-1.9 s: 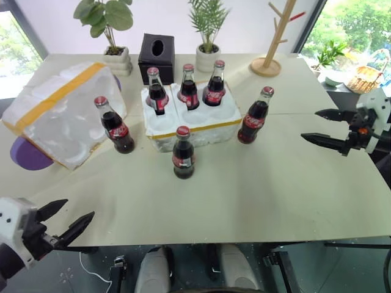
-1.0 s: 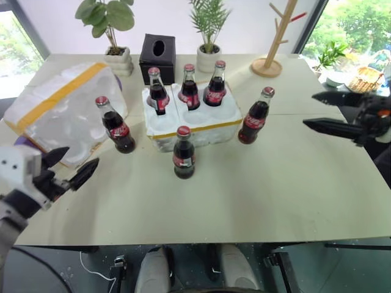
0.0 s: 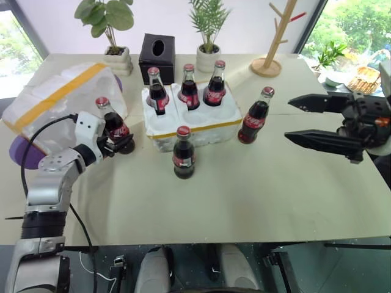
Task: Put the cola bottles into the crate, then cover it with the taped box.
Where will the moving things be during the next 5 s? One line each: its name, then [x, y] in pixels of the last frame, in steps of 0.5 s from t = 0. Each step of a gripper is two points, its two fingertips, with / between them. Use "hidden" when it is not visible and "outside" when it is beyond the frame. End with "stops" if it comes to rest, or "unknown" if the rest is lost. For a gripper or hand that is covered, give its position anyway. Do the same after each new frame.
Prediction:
glass cola bottle: [116, 126] [136, 114] [155, 102] [162, 105] [161, 112] [162, 114] [160, 114] [158, 114] stops
glass cola bottle: [184, 154] [185, 154] [187, 154] [187, 154] [184, 154] [190, 133] [197, 98] [201, 67] [194, 90] [195, 101] [192, 105]
left gripper: [112, 127]/[133, 135] [135, 117]/[151, 127] [159, 107]/[168, 118] [153, 112]/[160, 130] [130, 120]/[137, 147] [126, 133]/[133, 162] [129, 128]/[137, 156] [133, 124]/[142, 152] [134, 126]/[144, 154] [135, 123]/[145, 151] [142, 115]/[154, 143]
right gripper: [288, 103]/[284, 134] [285, 106]/[280, 137] [283, 110]/[275, 139] [263, 119]/[254, 146] [231, 134]/[222, 160] [209, 122]/[199, 145] [202, 90]/[190, 111] [197, 62]/[185, 76] [191, 84]/[180, 95] [192, 96]/[181, 110] [213, 94]/[196, 110]

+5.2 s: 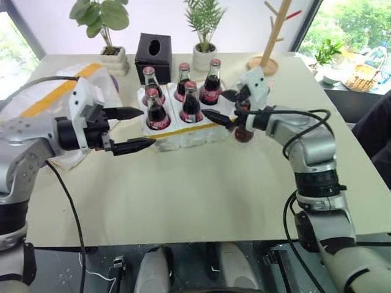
glass cola bottle: [251, 117] [254, 117] [253, 117] [258, 105] [269, 50] [222, 91] [221, 100] stops
white foam box with yellow tape: [62, 115] [65, 114] [64, 114] [63, 114] [56, 116] [63, 114] [63, 114] [65, 113] [64, 113] [64, 113] [70, 109]
left gripper: [144, 113]/[156, 140] [158, 106]/[169, 134] [165, 108]/[174, 136] [164, 109]/[172, 137] [162, 109]/[171, 138] [162, 107]/[171, 136] [156, 106]/[167, 136] [123, 111]/[135, 139] [80, 123]/[94, 148] [37, 136]/[53, 157] [37, 137]/[47, 151]
right gripper: [220, 93]/[201, 110] [276, 131]/[254, 143] [274, 117]/[252, 125] [257, 101]/[242, 109] [263, 49]/[247, 57] [220, 92]/[207, 101] [224, 93]/[207, 105] [239, 83]/[220, 105] [246, 79]/[233, 109] [252, 75]/[245, 113] [257, 80]/[251, 118]

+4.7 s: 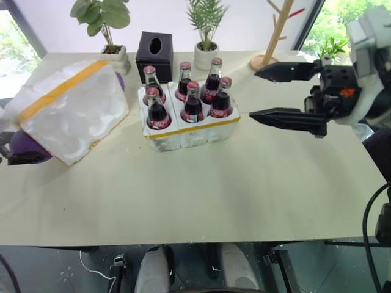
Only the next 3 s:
white foam box with yellow tape: [67, 110] [72, 107] [137, 27] [181, 48] [188, 69] [188, 82] [187, 90]
left gripper: [33, 138]/[47, 157] [40, 137]/[47, 145] [69, 30]/[72, 34] [110, 47]/[113, 52] [108, 75]/[117, 88] [94, 98]/[112, 120] [76, 118]/[94, 144]
right gripper: [254, 74]/[249, 114] [260, 86]/[253, 122] [269, 88]/[259, 120] [279, 88]/[265, 116] [281, 91]/[267, 117] [281, 94]/[267, 119] [283, 98]/[270, 121]

